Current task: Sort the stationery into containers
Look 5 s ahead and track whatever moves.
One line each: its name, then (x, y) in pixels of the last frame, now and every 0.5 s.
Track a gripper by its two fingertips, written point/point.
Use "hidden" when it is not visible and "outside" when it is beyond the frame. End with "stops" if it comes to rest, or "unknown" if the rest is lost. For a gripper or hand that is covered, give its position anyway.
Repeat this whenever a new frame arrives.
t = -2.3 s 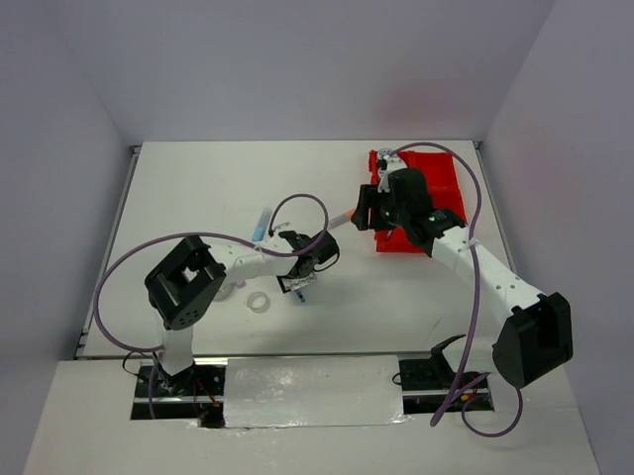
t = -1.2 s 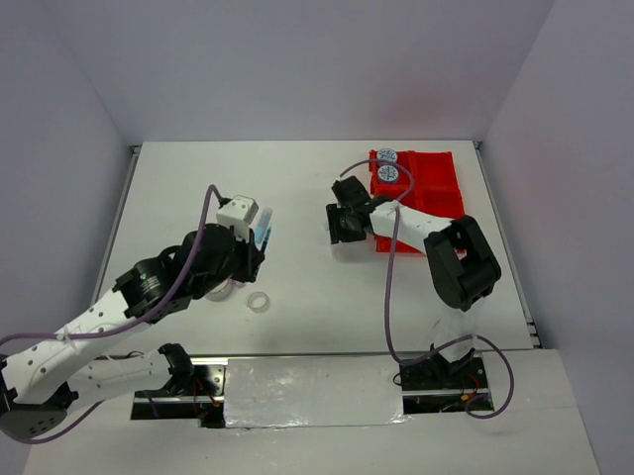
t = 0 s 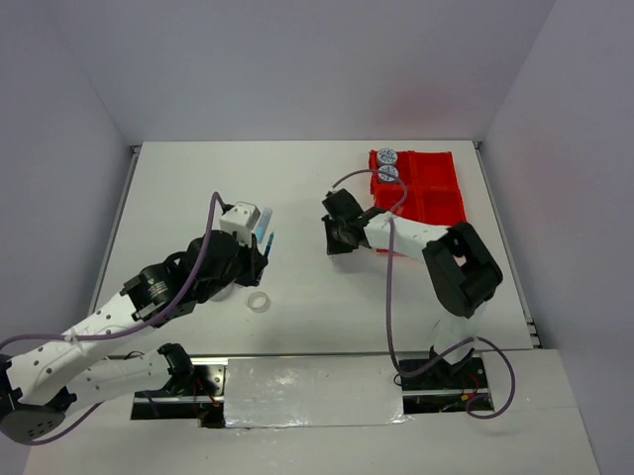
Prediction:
blue pen: (266, 253) (311, 273) (325, 268) (324, 267) (324, 265) (324, 263) (321, 261) (316, 262) (317, 259) stops
clear pen cap: hidden (340, 233) (337, 235) (335, 236) (333, 236) stops
robot's left gripper: (266, 259)/(266, 259) (313, 274)/(313, 274) (325, 269)/(325, 269) (325, 268)/(325, 268) (323, 266)/(323, 266) (323, 264)/(323, 264) (321, 262)/(321, 262) (312, 264)/(312, 264) (314, 265)/(314, 265) (317, 258)/(317, 258) (319, 258)/(319, 259)
robot's right gripper: (330, 250)/(334, 250) (343, 222)/(347, 223) (341, 224)/(344, 224) (337, 225)/(339, 225) (337, 225)/(339, 225) (334, 228)/(336, 227) (330, 230)/(333, 230) (323, 234)/(326, 234) (326, 237)/(329, 236) (319, 245)/(329, 239) (317, 245)/(318, 245)

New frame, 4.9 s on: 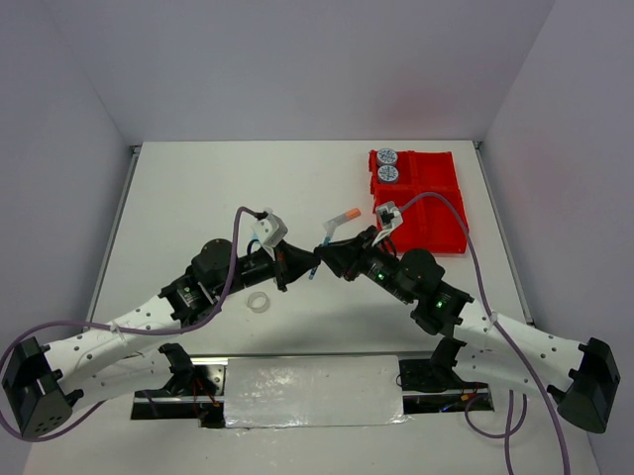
blue pen: (320, 255) (320, 255) (319, 257) (320, 258) (322, 260) (318, 262) (312, 256) (303, 258) (300, 255) (305, 249) (314, 255)
clear pen cap: (330, 233) (329, 233) (330, 233) (331, 234) hidden hidden hidden hidden hidden (311, 225) (321, 232)
robot's left gripper: (319, 258)/(319, 259) (323, 257)/(328, 265) (325, 259)/(327, 262) (324, 261)/(326, 265) (325, 264)/(327, 268) (322, 266)/(323, 269) (316, 258)/(318, 261) (306, 258)/(308, 261) (299, 258)/(302, 261) (311, 251)/(313, 254) (316, 260)/(317, 264)
robot's right gripper: (315, 247)/(320, 244) (315, 247)/(317, 246) (308, 250)/(324, 238) (311, 244)/(331, 224) (318, 228)/(325, 221) (312, 231)/(315, 228) (308, 222)/(311, 220) (297, 222)/(300, 221) (292, 221)/(295, 220) (290, 233)/(303, 226) (296, 233)/(315, 210)

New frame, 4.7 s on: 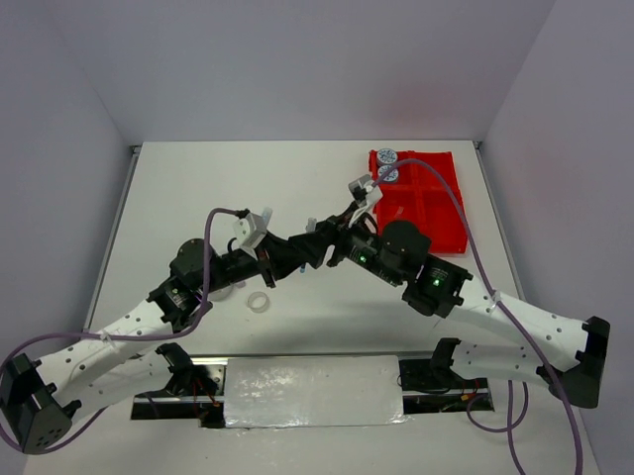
blue pen: (307, 246) (315, 257) (317, 264) (315, 265) (309, 266) (303, 264) (298, 254) (297, 243) (312, 236) (350, 219) (391, 218)
clear pen cap: (311, 225) (322, 235) (325, 241) hidden hidden hidden hidden (294, 222) (312, 214) (354, 194) hidden
robot's left gripper: (312, 250)/(313, 253) (318, 270)/(319, 274) (321, 274)/(321, 278) (320, 272)/(321, 276) (318, 270)/(319, 274) (307, 264)/(308, 267) (302, 262)/(303, 265) (301, 245)/(301, 248) (305, 252)/(305, 256) (289, 215)/(309, 235) (242, 221)/(274, 221)
robot's right gripper: (288, 237)/(306, 225) (305, 227)/(322, 201) (307, 251)/(314, 233) (306, 245)/(307, 241) (289, 242)/(291, 239) (291, 237)/(292, 234) (287, 232)/(288, 230) (288, 239)/(299, 226) (289, 244)/(295, 234) (338, 209)/(340, 208) (412, 209)/(414, 210)

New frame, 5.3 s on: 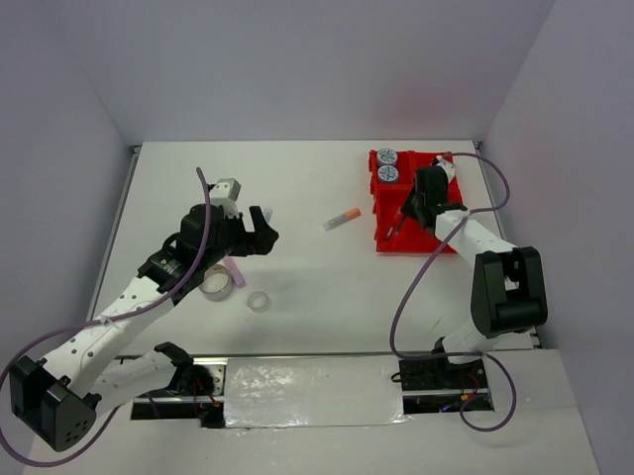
light blue highlighter: (262, 225) (262, 225) (262, 225) (262, 225) (265, 229) (317, 218) (327, 221) (367, 204) (436, 145) (429, 163) (425, 171)
robot's left gripper: (245, 232)/(277, 232) (248, 238)/(280, 237) (250, 214)/(280, 207) (249, 230)/(273, 227) (259, 231)/(268, 230) (311, 220)/(319, 222) (325, 224)/(332, 227) (315, 222)/(339, 228) (301, 225)/(330, 230) (309, 212)/(337, 220) (325, 208)/(349, 220)
robot's right gripper: (408, 206)/(411, 207) (395, 206)/(408, 213) (390, 181)/(420, 193) (375, 198)/(405, 199) (369, 201)/(398, 201) (342, 204)/(370, 207) (327, 208)/(348, 212) (354, 195)/(359, 197) (437, 133)/(442, 135) (432, 141)/(445, 148) (423, 146)/(441, 156)

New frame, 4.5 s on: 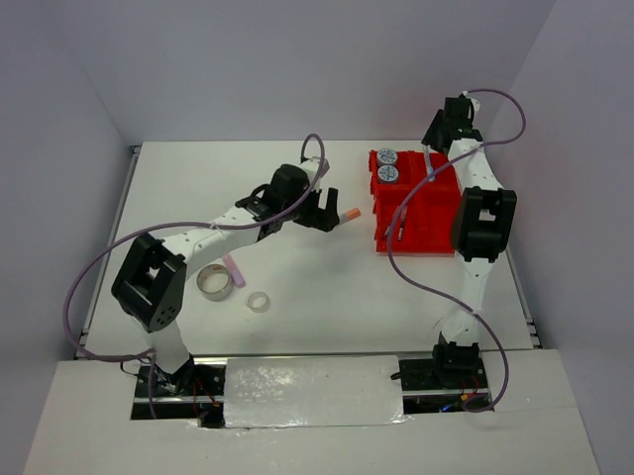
orange highlighter: (342, 219) (342, 219) (336, 223) (331, 230) (343, 222) (350, 212) (372, 186) (419, 163) (430, 166) (430, 173) hidden
robot's left gripper: (310, 211)/(338, 220) (326, 207)/(349, 220) (336, 212)/(343, 217) (325, 233)/(330, 236) (344, 222)/(350, 225) (347, 212)/(352, 215) (326, 208)/(351, 219) (260, 219)/(292, 217) (250, 230)/(282, 226) (232, 240)/(264, 228) (227, 255)/(255, 238)
robot's right gripper: (429, 141)/(446, 149) (420, 144)/(439, 153) (406, 146)/(426, 153) (378, 170)/(398, 176) (346, 188)/(363, 194) (344, 194)/(358, 200) (341, 193)/(346, 195) (438, 135)/(444, 138) (437, 144)/(448, 151) (435, 132)/(455, 143) (381, 148)/(403, 154)

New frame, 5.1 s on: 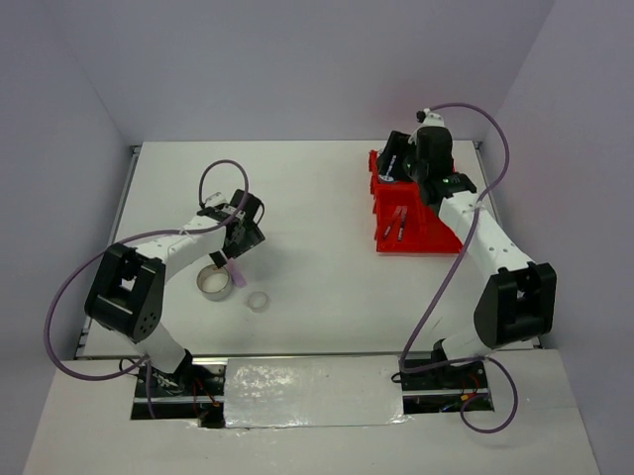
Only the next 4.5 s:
pink highlighter: (233, 269) (233, 269) (253, 253) (283, 232) (302, 223) (348, 193) (416, 160) (442, 156) (441, 163) (439, 171)
robot's left gripper: (225, 261)/(252, 243) (222, 270)/(247, 254) (241, 261)/(248, 257) (287, 228)/(293, 227) (303, 221)/(309, 220) (290, 220)/(314, 218) (267, 239)/(294, 234) (253, 247)/(282, 243) (236, 256)/(268, 250) (155, 250)/(187, 225)
robot's right gripper: (377, 160)/(400, 165) (378, 162)/(401, 166) (360, 170)/(380, 172) (311, 199)/(330, 201) (300, 210)/(317, 212) (311, 203)/(315, 204) (445, 129)/(450, 131) (438, 147)/(452, 152) (404, 145)/(434, 154) (272, 253)/(298, 243)

